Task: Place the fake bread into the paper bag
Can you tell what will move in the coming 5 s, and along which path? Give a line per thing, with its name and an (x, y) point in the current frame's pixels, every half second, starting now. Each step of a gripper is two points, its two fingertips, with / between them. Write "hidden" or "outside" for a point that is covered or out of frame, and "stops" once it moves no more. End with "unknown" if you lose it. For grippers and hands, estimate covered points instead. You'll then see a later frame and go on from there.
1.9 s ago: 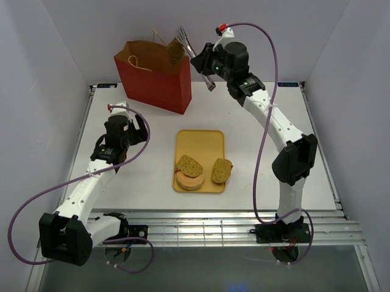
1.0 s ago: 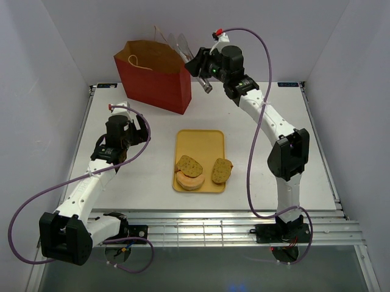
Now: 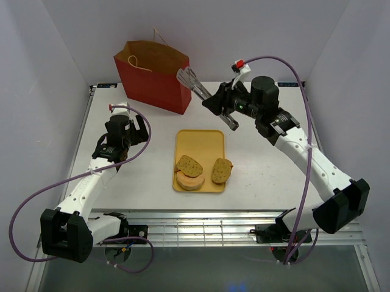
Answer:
metal tongs: (206, 99) (206, 153) (208, 179) (208, 187) (207, 188) (205, 185) (200, 176) (205, 150) (204, 96) (182, 55) (174, 59)
curved golden bread roll: (190, 181) (190, 181) (190, 181) (190, 181) (190, 181) (186, 176) (175, 158) (186, 122) (187, 67) (162, 28) (155, 36)
robot's left gripper: (125, 135)/(145, 131) (124, 134)/(144, 131) (124, 135)/(144, 131) (124, 135)/(144, 131) (124, 135)/(144, 131) (124, 135)/(144, 131) (124, 134)/(144, 130) (122, 134)/(142, 130) (108, 131)/(129, 123) (105, 132)/(125, 123) (110, 132)/(129, 124)
robot's right gripper: (202, 102)/(208, 99) (204, 158)/(209, 152) (207, 186)/(211, 178) (206, 197)/(210, 188) (206, 197)/(210, 188) (205, 192)/(206, 190) (199, 179)/(200, 177) (202, 155)/(205, 153) (207, 102)/(209, 101) (181, 57)/(183, 56) (169, 63)/(171, 62)

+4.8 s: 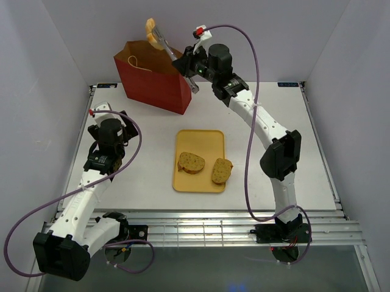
metal tongs: (175, 59) (173, 60) (171, 61) (171, 60) (186, 50) (215, 78) (246, 120) (255, 143) (253, 149) (251, 153) (249, 156)
robot's left gripper: (109, 133)/(128, 124) (112, 132)/(132, 124) (114, 132)/(134, 125) (115, 132)/(135, 125) (116, 132)/(135, 125) stops
robot's right gripper: (173, 63)/(174, 62) (169, 65)/(170, 64) (168, 66)/(171, 66) (168, 66)/(173, 65) (178, 52)/(183, 50) (208, 79)/(215, 76) (241, 121)/(250, 120) (250, 143)/(259, 143) (248, 150)/(258, 150) (245, 153)/(256, 153) (243, 156)/(254, 156)

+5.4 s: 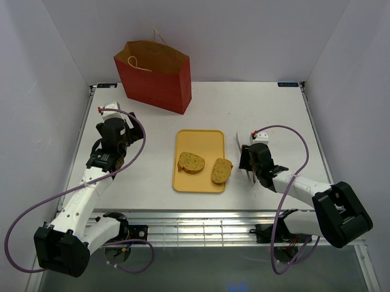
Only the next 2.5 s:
robot's right gripper: (242, 159)/(253, 159) (239, 160)/(252, 160) (238, 161)/(252, 161) (238, 161)/(253, 161) (239, 152)/(255, 152) (240, 125)/(258, 125)

